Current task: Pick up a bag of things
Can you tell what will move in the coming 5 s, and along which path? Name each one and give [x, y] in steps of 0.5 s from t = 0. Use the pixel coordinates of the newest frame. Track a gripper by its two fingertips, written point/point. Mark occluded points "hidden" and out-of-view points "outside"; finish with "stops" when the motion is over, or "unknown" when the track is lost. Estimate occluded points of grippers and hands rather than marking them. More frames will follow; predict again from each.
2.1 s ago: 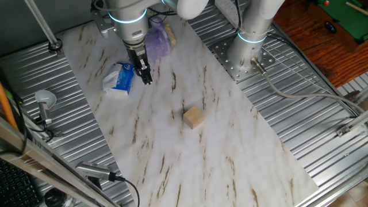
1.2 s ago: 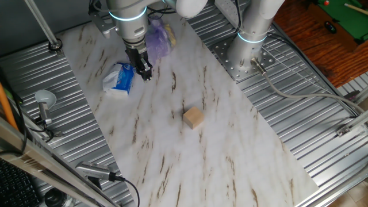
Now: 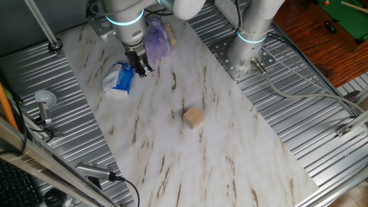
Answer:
wooden toy pool cue: [355, 7] [353, 9] [352, 10] [351, 9] [350, 9] [348, 9] stops
gripper: [142, 76]/[142, 76] [141, 76]/[141, 76] [142, 75]/[142, 75] [142, 75]/[142, 75] [141, 76]/[141, 76] [142, 76]/[142, 76] [142, 75]/[142, 75] [142, 75]/[142, 75] [142, 74]/[142, 74] [141, 75]/[141, 74] [144, 71]/[138, 65]

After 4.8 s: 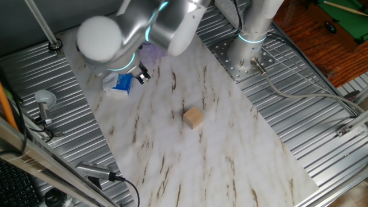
purple plastic bag of items: [155, 39] [155, 39] [155, 39] [155, 39] [154, 39] [154, 40] [153, 41] [154, 40] [155, 39] [152, 41] [148, 46]
gripper: [144, 74]/[140, 69] [147, 67]/[137, 57] [155, 56]/[140, 45] [161, 43]/[145, 34] [162, 42]/[146, 33] [162, 44]/[147, 36] [159, 46]/[147, 39] [155, 42]/[153, 40] [154, 39]/[154, 39] [151, 37]/[151, 37] [146, 37]/[146, 37]

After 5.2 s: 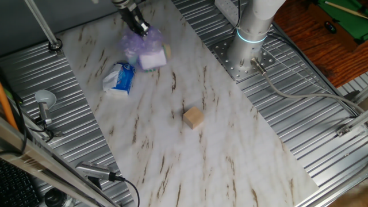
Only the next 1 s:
purple plastic bag of items: [145, 49] [142, 55] [139, 60]
gripper: [142, 39]/[142, 39] [139, 44]/[139, 44] [139, 49]/[139, 49]

